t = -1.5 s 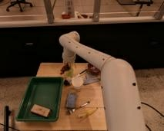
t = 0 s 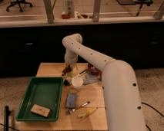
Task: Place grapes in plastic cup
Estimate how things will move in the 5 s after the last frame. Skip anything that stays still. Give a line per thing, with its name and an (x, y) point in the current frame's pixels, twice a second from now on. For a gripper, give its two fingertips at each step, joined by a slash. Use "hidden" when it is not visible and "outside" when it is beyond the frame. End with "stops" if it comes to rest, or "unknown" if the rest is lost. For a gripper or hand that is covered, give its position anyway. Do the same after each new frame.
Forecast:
robot's right gripper: (70, 71)/(69, 71) (69, 72)/(68, 71) (70, 72)/(69, 72) (72, 72)/(67, 70) (75, 72)/(62, 68) (76, 71)/(61, 67) (77, 70)/(62, 65) (78, 68)/(63, 63) (78, 67)/(63, 62) (78, 66)/(64, 61) (79, 66)/(64, 61)

